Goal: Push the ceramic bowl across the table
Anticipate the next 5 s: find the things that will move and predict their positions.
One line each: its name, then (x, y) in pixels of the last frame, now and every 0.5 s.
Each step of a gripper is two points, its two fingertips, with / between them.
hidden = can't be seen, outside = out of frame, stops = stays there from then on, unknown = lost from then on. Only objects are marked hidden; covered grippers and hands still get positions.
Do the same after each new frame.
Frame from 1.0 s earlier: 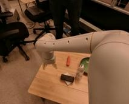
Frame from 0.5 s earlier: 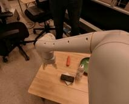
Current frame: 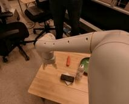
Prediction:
robot's right gripper: (45, 69)/(58, 68) (45, 69)/(58, 68) (45, 69)/(58, 68) (48, 70)/(61, 69) (56, 73)/(69, 74) (64, 81)/(77, 86) (66, 83)/(79, 88) (73, 82)/(86, 89) (84, 83)/(97, 94) (93, 83)/(105, 94) (92, 77)/(105, 86)

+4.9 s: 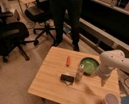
green ceramic bowl: (90, 66) (90, 66) (90, 66) (90, 66) (90, 66) (90, 66) (90, 65) (89, 63) (88, 61) (88, 59) (88, 58)
robot's right gripper: (93, 77)/(105, 87) (92, 77)/(104, 86) (89, 79)/(100, 87) (91, 76)/(102, 83) (91, 76)/(102, 84) (90, 78)/(101, 86) (91, 78)/(101, 85) (91, 75)/(100, 82) (91, 72)/(100, 78) (91, 70)/(101, 77) (90, 66)/(100, 72)

